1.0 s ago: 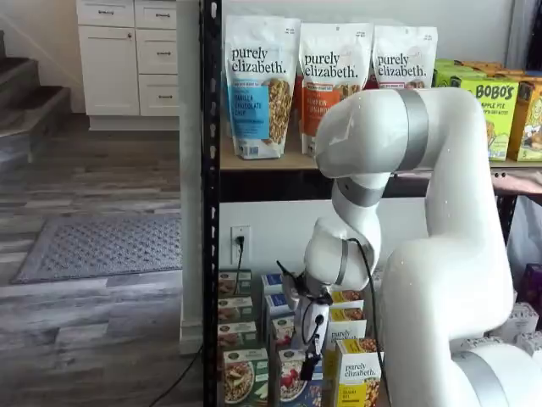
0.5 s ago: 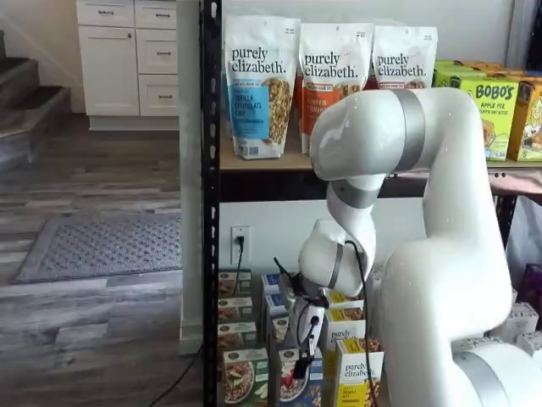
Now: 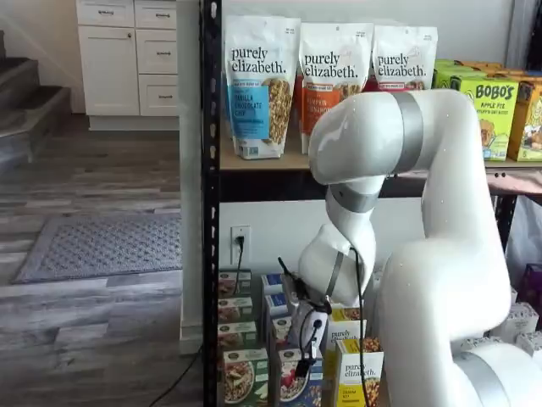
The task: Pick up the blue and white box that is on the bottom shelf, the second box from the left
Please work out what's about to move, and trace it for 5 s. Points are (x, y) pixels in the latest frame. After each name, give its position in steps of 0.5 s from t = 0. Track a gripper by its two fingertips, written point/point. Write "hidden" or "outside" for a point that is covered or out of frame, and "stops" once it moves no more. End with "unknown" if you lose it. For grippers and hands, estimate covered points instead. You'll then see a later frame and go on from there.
gripper: (300, 376)/(310, 363) (304, 374)/(314, 361) (303, 373)/(312, 360) (302, 372)/(311, 360) (304, 375)/(312, 362) (305, 379)/(313, 365) (305, 384)/(312, 368) (304, 384)/(310, 370) stops

